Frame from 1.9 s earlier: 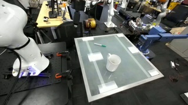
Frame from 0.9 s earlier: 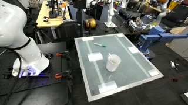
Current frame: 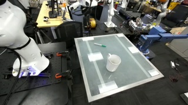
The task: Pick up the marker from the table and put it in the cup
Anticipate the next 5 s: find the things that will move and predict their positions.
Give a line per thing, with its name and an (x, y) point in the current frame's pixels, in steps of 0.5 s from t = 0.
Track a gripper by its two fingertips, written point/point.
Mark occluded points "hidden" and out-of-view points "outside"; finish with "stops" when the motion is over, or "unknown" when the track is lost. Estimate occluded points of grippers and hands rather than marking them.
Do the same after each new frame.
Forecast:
white marker with green cap: (100, 45) (100, 45) (100, 45) (100, 45) (100, 45) (100, 45) (100, 45) (100, 45) (100, 45) (100, 45) (102, 42)
gripper: (87, 29)/(88, 25) (92, 33)/(93, 28) (95, 37)/(97, 32) (96, 40)/(97, 36) (99, 43)/(101, 38) (101, 45)/(102, 40) (100, 45)/(102, 40) (100, 46)/(102, 41) (101, 46)/(101, 44) (101, 45)/(101, 45) (103, 42)/(103, 41)

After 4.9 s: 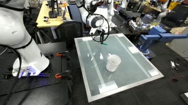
white marker with green cap: (102, 43) (104, 37) (103, 34) (107, 34) (110, 33) (112, 33) (115, 36) (116, 40) (116, 45) (117, 49) (118, 52)
gripper: (102, 44)/(102, 43) (105, 37)/(105, 36) (104, 33)/(104, 33) (108, 34)/(108, 33) (110, 33)/(110, 33) (111, 33)/(112, 32) (116, 35)/(117, 35) (115, 39)/(117, 39) (115, 46)/(116, 45) (116, 49)/(118, 49) (118, 52)/(120, 52)

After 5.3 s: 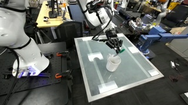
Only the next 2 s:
white marker with green cap: (119, 53) (117, 58) (114, 63) (113, 65) (113, 65)
gripper: (118, 53)/(120, 53) (118, 54)/(120, 54) (115, 55)/(122, 54) (114, 51)/(125, 50) (115, 45)/(127, 42)

